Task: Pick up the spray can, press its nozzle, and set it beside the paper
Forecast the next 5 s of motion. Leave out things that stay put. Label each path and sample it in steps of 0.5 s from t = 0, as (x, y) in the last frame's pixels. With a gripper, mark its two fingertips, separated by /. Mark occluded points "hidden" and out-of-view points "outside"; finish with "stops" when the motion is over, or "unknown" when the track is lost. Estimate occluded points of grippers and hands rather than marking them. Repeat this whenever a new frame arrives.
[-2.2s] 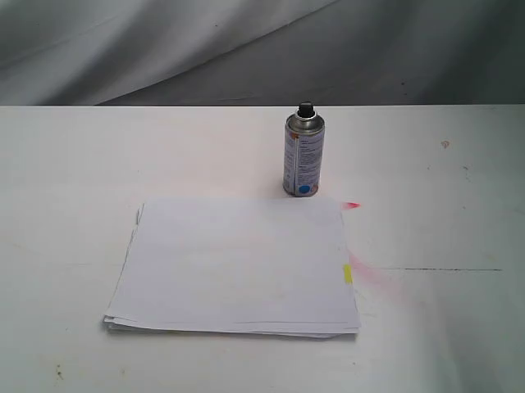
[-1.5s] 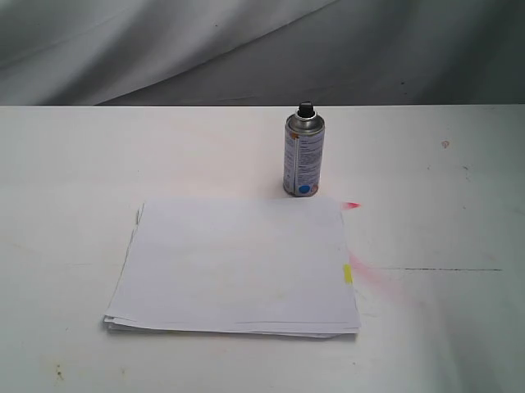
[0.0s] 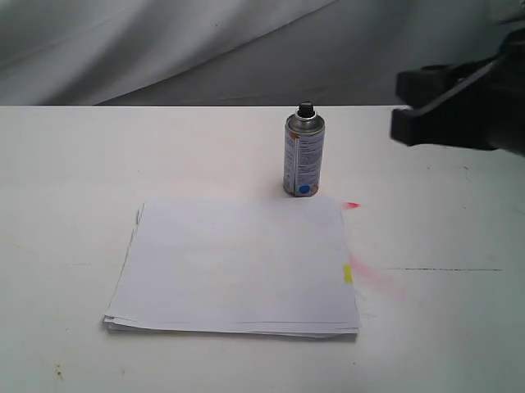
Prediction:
spray can with black nozzle: (304, 152) (304, 152) (304, 152) (304, 152) (304, 152) (304, 152) (304, 152) (305, 151) (310, 148) (326, 135) (343, 123)
robot's right gripper: (400, 85)/(422, 79) (332, 148)/(350, 142) (318, 166)/(334, 161) (307, 186)/(335, 177) (294, 187)/(352, 172) (280, 169)/(334, 158) (278, 151)/(330, 145) (283, 158)/(330, 151) (285, 159)/(321, 152) (304, 136)/(342, 121) (326, 142)/(360, 106)

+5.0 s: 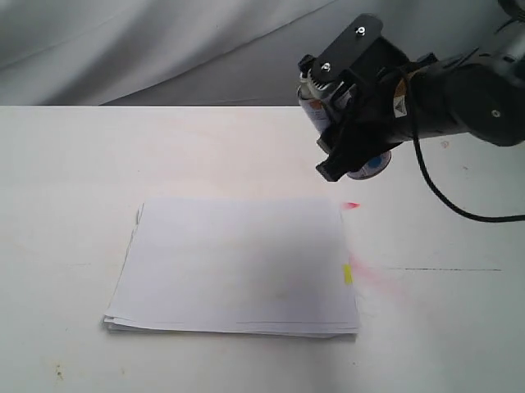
spray can with black nozzle: (343, 123) hidden hidden hidden (294, 173) stops
robot's left gripper: outside outside outside outside outside outside outside (23, 34)/(23, 34) (77, 66)/(77, 66) (144, 139)/(144, 139) (196, 164)/(196, 164)
robot's right gripper: (326, 142)/(360, 106) (286, 174)/(306, 125) (284, 197)/(303, 150) (292, 204)/(307, 156) (292, 204)/(307, 156) (292, 204)/(307, 156) (292, 201)/(306, 152) stops

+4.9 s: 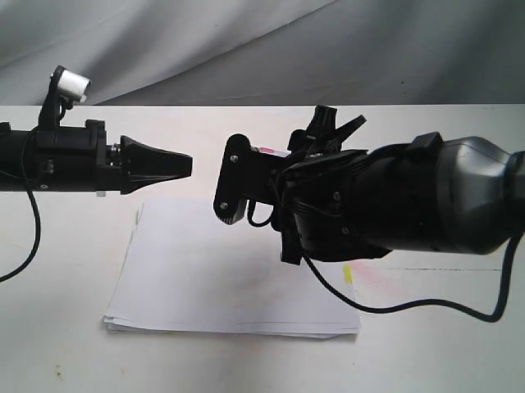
spray can with black nozzle: (291, 171) (291, 171) (291, 171) (291, 171) (291, 172) (293, 174) (297, 175) (301, 174) (302, 177) (285, 179) (287, 176)
robot's left gripper: (197, 165)/(197, 165) (199, 159)/(199, 159) (206, 169)/(206, 169) (225, 164)/(225, 164) (224, 165)/(224, 165) (233, 168)/(233, 168) (240, 169)/(240, 169) (246, 169)/(246, 169) (247, 172)/(247, 172) (160, 130)/(160, 130) (158, 132)/(158, 132)
robot's right gripper: (293, 200)/(305, 152) (294, 200)/(304, 152) (294, 200)/(304, 151) (295, 200)/(305, 151) (295, 200)/(305, 151) (292, 203)/(301, 153) (297, 204)/(306, 155) (301, 203)/(310, 154) (304, 206)/(313, 157) (290, 207)/(298, 158) (289, 207)/(299, 158)

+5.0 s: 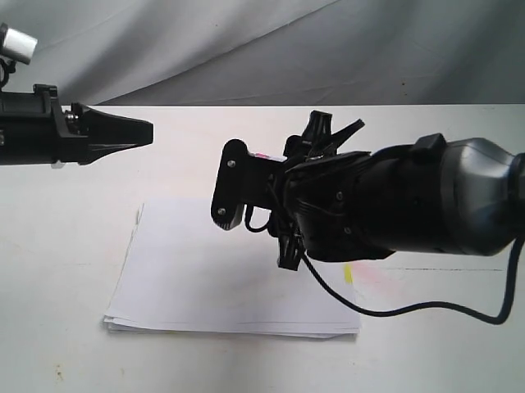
spray can with black nozzle: (287, 176) (358, 85) (386, 106) (434, 142) (402, 129) (374, 125) (349, 130) (336, 150) stops
robot's left gripper: (158, 132)/(158, 132) (134, 123)/(134, 123) (121, 148)/(121, 148) (113, 143)/(113, 143) (113, 146)/(113, 146) (115, 155)/(115, 155) (111, 154)/(111, 154) (110, 154)/(110, 154) (110, 154)/(110, 154) (110, 154)/(110, 154) (107, 105)/(107, 105)
robot's right gripper: (289, 207)/(299, 158) (292, 149)/(332, 101) (383, 100)/(448, 72) (397, 159)/(455, 143) (369, 142)/(412, 128) (351, 145)/(390, 134) (317, 141)/(349, 129) (317, 158)/(348, 146) (317, 159)/(348, 146) (312, 160)/(351, 143) (351, 46)/(409, 25)

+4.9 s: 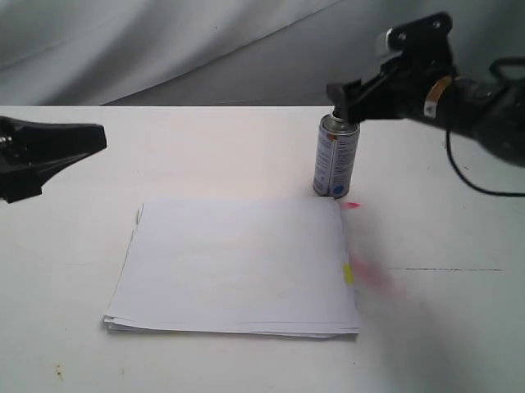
robot's left gripper: (109, 134)/(109, 134) outside outside outside outside outside outside outside outside stops
robot's right gripper: (333, 86)/(383, 67) outside outside outside outside outside outside outside outside outside outside

